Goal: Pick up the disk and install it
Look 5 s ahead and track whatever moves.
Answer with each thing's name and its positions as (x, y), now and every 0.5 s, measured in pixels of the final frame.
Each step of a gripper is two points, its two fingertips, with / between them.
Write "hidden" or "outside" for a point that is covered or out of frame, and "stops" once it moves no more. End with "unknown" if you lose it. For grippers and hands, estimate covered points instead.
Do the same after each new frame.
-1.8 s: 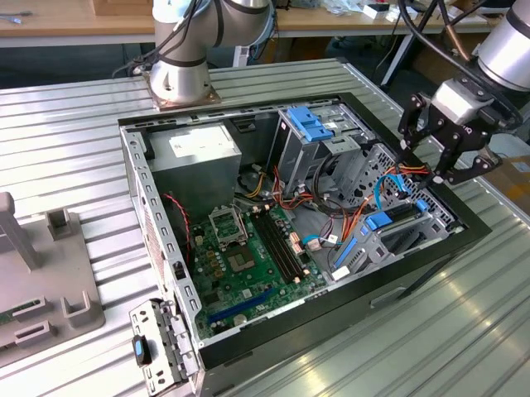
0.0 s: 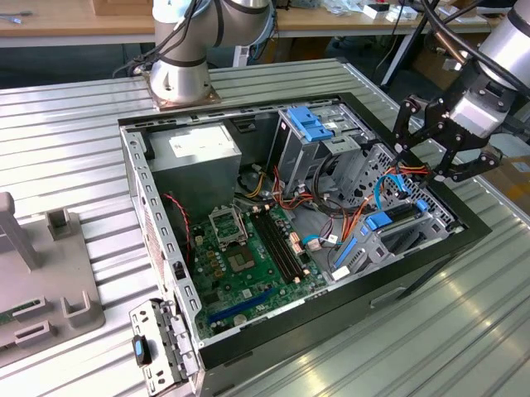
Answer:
black two-finger gripper: (395, 161)/(421, 186) (396, 161)/(422, 185) (400, 161)/(426, 183) (407, 161)/(433, 179) (407, 161)/(433, 179) (408, 162)/(433, 179) (409, 163)/(434, 179) (411, 164)/(435, 179) (412, 166)/(438, 179) (414, 168)/(441, 179) (416, 170)/(444, 179)

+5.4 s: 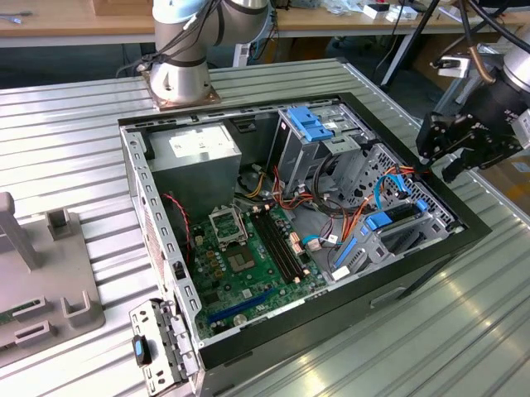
black two-finger gripper: (417, 171)/(446, 179) (421, 173)/(440, 179) (424, 174)/(434, 179) (425, 174)/(433, 179) (424, 173)/(432, 179) (424, 173)/(432, 178) (424, 172)/(432, 178) (425, 171)/(432, 177) (427, 170)/(434, 175) (430, 165)/(438, 171) (432, 163)/(440, 169)

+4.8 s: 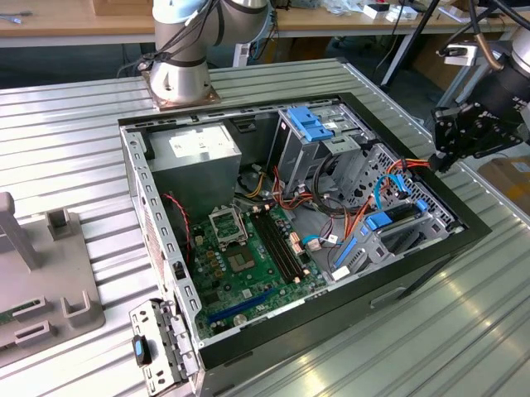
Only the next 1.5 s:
red and orange power cable: (391, 169) (391, 169) (385, 171) (375, 175)
black two-finger gripper: (432, 163)/(440, 169) (432, 163)/(440, 169) (425, 166)/(432, 172) (414, 172)/(420, 178)

